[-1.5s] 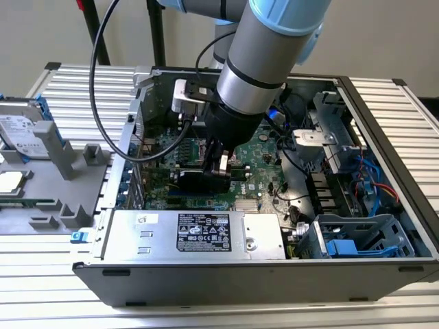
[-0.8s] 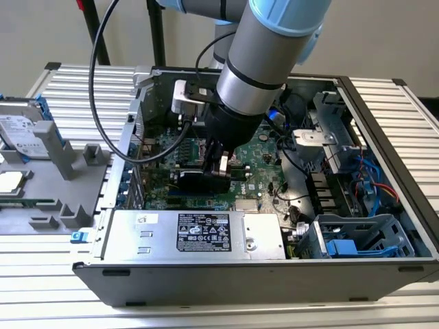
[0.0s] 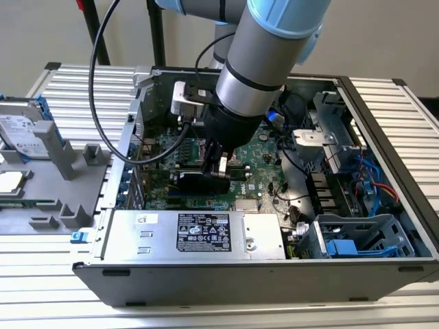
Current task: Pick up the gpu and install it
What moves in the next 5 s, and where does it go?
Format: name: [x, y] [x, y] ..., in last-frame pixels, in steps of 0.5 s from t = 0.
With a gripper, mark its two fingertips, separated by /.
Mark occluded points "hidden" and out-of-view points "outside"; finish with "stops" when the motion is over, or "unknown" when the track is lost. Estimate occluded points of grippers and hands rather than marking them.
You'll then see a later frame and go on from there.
gripper: [203, 179]/[203, 179] [203, 179]/[203, 179] [202, 180]/[202, 180] [202, 181]/[202, 181] [202, 182]/[202, 182] [202, 182]/[202, 182] [204, 160]/[203, 198] [205, 152]/[204, 190] [206, 144]/[205, 183] [203, 165]/[203, 165] [203, 165]/[203, 165]

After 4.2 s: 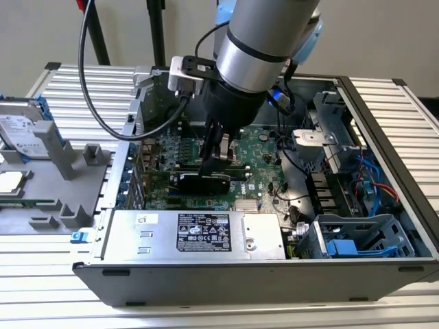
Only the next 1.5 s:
gripper: [206, 143]/[205, 181] [203, 165]/[203, 165] stops

